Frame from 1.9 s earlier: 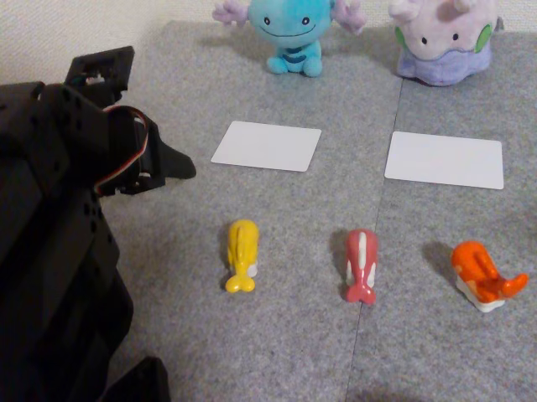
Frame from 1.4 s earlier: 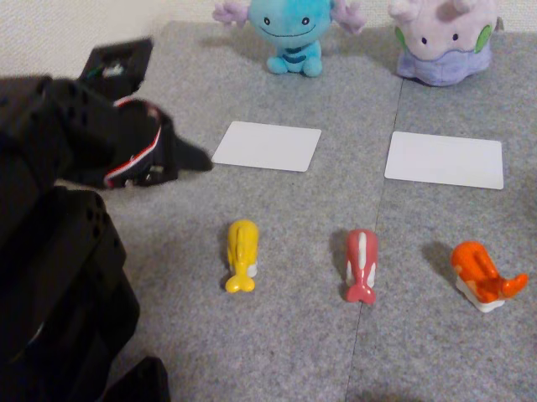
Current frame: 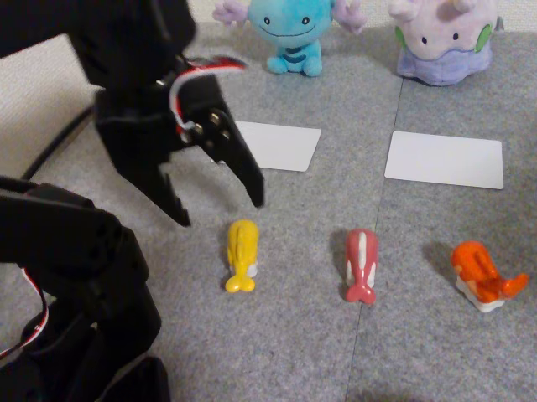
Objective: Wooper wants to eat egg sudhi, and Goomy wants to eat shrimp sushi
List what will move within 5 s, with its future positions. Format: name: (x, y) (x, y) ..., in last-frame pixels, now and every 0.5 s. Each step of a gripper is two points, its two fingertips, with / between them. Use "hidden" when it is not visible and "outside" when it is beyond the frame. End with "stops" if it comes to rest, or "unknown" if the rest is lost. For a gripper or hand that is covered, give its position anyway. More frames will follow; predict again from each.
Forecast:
yellow egg sushi toy: (243, 255) (244, 255) (253, 251) (243, 240) (237, 213) (246, 176) (255, 140) stops
gripper: (161, 241)/(207, 229) (197, 279)/(243, 273) (217, 287)/(242, 284) (204, 271)/(206, 271) (196, 187)/(198, 187) (211, 106)/(213, 106) (229, 155)/(230, 155) (231, 166)/(269, 168) (197, 105)/(263, 103) (221, 28)/outside (381, 199)/(478, 168)

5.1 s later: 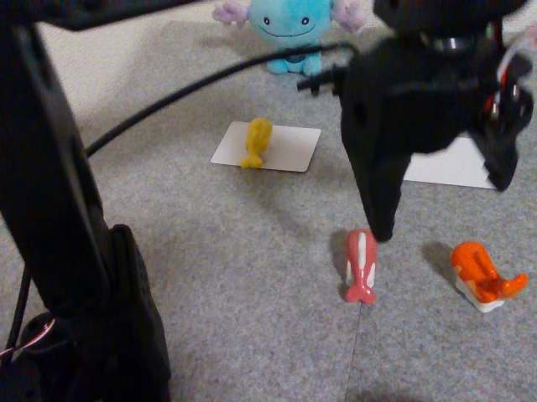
orange shrimp sushi toy: (483, 277) (483, 277) (481, 276) (471, 270) (460, 265) (449, 233) (436, 163) (444, 120) (454, 110) (446, 121) (437, 132)
gripper: (376, 237)/(464, 213) (418, 291)/(493, 265) (422, 312)/(494, 286) (429, 312)/(463, 298) (430, 309)/(434, 307) (402, 251)/(406, 250) (384, 179)/(388, 179) (416, 140)/(419, 140) (422, 152)/(425, 151) (407, 156)/(410, 155) (410, 157)/(413, 156)

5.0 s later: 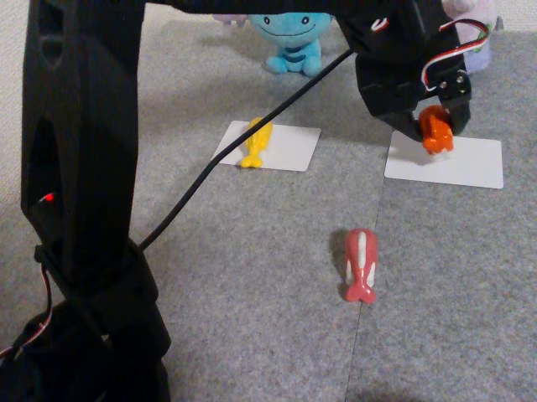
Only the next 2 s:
orange shrimp sushi toy: (437, 132) (459, 144) (475, 135) stops
gripper: (410, 157)/(413, 156) (414, 160)/(432, 156) (408, 171)/(444, 165) (409, 151)/(442, 137) (413, 147)/(444, 132)

